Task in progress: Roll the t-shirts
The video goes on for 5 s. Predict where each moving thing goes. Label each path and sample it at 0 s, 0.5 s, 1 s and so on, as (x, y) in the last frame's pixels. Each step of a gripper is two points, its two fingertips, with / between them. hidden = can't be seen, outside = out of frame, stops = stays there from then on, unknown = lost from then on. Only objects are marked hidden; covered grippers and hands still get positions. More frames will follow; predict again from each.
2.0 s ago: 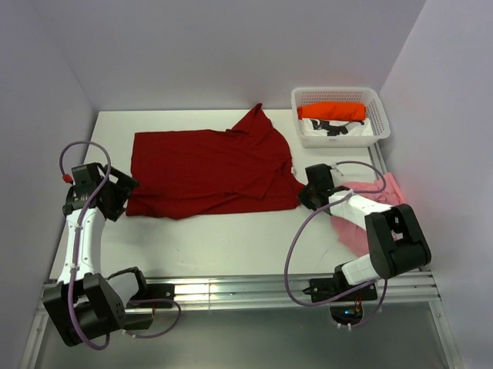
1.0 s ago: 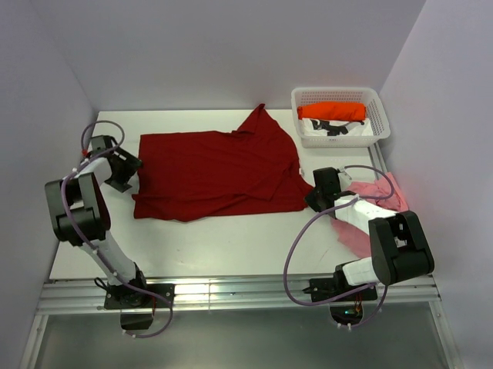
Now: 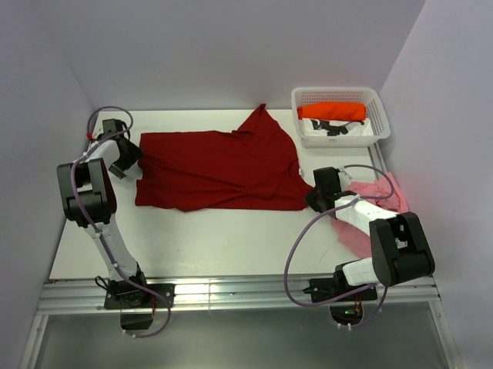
dark red t-shirt: (223, 167) (223, 167) (223, 167) (223, 167) (222, 168) (223, 172) (224, 177) stops
robot's left gripper: (126, 174)/(139, 160) (122, 188)/(132, 172) (137, 213)/(144, 199) (141, 205)/(144, 196) (133, 200)/(133, 200) (131, 220)/(131, 220) (124, 221)/(131, 210) (134, 207)/(139, 198) (133, 206)/(133, 206) (124, 201)/(124, 201) (125, 199)/(125, 198)
robot's right gripper: (308, 201)/(308, 201) (308, 201)/(308, 201) (307, 201)/(307, 201) (307, 201)/(307, 201) (307, 194)/(307, 194) (311, 212)/(311, 212) (312, 215)/(312, 215) (310, 212)/(310, 212) (309, 211)/(309, 211) (310, 210)/(310, 210) (306, 202)/(312, 206)

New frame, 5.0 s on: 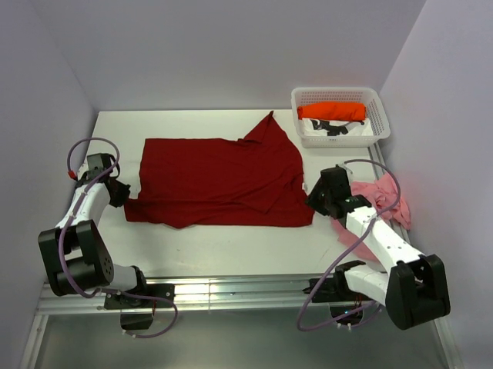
robot's left gripper: (125, 199)/(125, 198) (123, 201)/(127, 195) (124, 197)/(128, 191) (125, 196)/(129, 190) (126, 196)/(129, 190) (127, 196)/(130, 190) (129, 198)/(133, 192) (126, 208)/(139, 186) (129, 212)/(140, 189) (128, 217)/(138, 194) (135, 227)/(143, 205)
robot's right gripper: (305, 201)/(311, 205) (276, 208)/(285, 212) (264, 207)/(271, 211) (263, 200)/(263, 200) (251, 174)/(251, 174) (243, 170)/(253, 174) (291, 197)/(299, 203) (296, 215)/(307, 224) (300, 219)/(310, 229) (302, 218)/(305, 221) (316, 204)/(316, 204)

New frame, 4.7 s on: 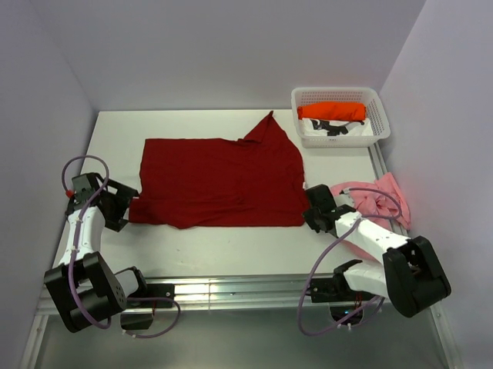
dark red t-shirt: (225, 179) (228, 178) (231, 177) (228, 166) (229, 168) (232, 180) (232, 182) (233, 187) stops
robot's left gripper: (128, 219)/(138, 196) (142, 230)/(149, 211) (150, 225)/(150, 222) (143, 205)/(143, 205) (131, 198)/(131, 198) (136, 209)/(136, 209) (131, 216)/(136, 207) (124, 211)/(135, 194) (132, 207)/(140, 194) (137, 210)/(145, 197) (133, 194)/(141, 181)
robot's right gripper: (307, 218)/(307, 218) (317, 203)/(317, 203) (316, 203)/(316, 203) (315, 194)/(315, 194) (315, 196)/(315, 196) (320, 213)/(320, 213) (320, 217)/(320, 217) (321, 221)/(321, 221) (316, 215)/(324, 222) (299, 187)/(307, 192) (284, 182)/(291, 186)

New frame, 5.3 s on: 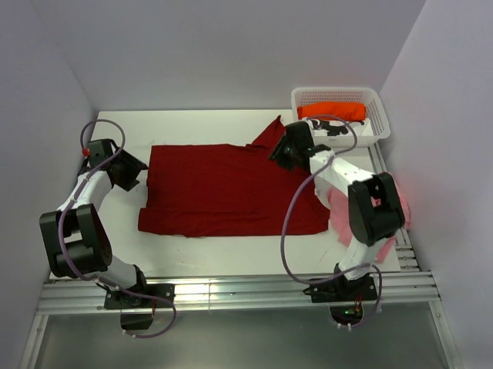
robot's left gripper: (139, 180)/(147, 168) (141, 182)/(149, 169) (144, 183)/(152, 170) (144, 183)/(152, 170) (144, 184)/(152, 171) (139, 169)/(146, 155) (139, 155)/(146, 143) (145, 154)/(152, 144) (152, 150)/(157, 145) (153, 150)/(153, 150) (150, 158)/(150, 158)
robot's right gripper: (269, 158)/(277, 163) (263, 140)/(269, 147) (264, 142)/(268, 148) (264, 139)/(264, 139) (249, 118)/(249, 118) (245, 132)/(246, 133) (253, 107)/(258, 111) (256, 122)/(261, 124) (257, 128)/(261, 131) (258, 124)/(262, 126) (254, 121)/(271, 128)

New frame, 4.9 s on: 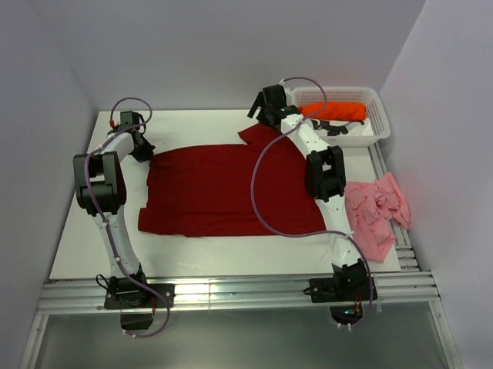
robot's left gripper: (150, 158)/(150, 158) (148, 159)/(148, 159) (146, 161)/(146, 161) (146, 161)/(146, 161) (147, 161)/(147, 161) (146, 150)/(146, 150) (148, 148)/(148, 148) (148, 151)/(148, 151) (147, 152)/(147, 152) (145, 154)/(145, 154) (145, 160)/(145, 160)
robot's right gripper: (252, 117)/(269, 126) (258, 123)/(275, 126) (266, 131)/(281, 133) (267, 138)/(279, 139) (270, 139)/(274, 139) (277, 136)/(277, 136) (281, 134)/(281, 134) (282, 130)/(282, 130) (284, 139)/(284, 139) (288, 141)/(288, 141) (290, 148)/(290, 148)

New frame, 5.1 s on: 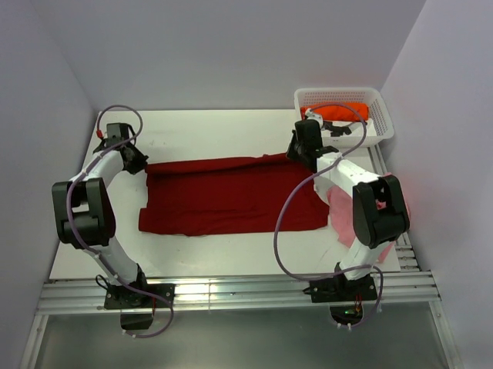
robot's left gripper: (145, 166)/(145, 166) (143, 172)/(143, 172) (143, 180)/(143, 180) (137, 189)/(143, 181) (142, 176)/(147, 171) (145, 174)/(149, 170) (146, 174)/(149, 170) (146, 173)/(149, 170) (150, 173)/(153, 170) (154, 172)/(157, 169) (156, 172)/(159, 169)
robot's right gripper: (291, 152)/(291, 152) (294, 163)/(294, 163) (293, 175)/(294, 175) (288, 175)/(298, 178) (268, 157)/(281, 160) (262, 160)/(275, 162) (263, 159)/(269, 159) (266, 160)/(266, 160) (269, 169)/(269, 169) (270, 187)/(270, 187) (265, 202)/(279, 204)

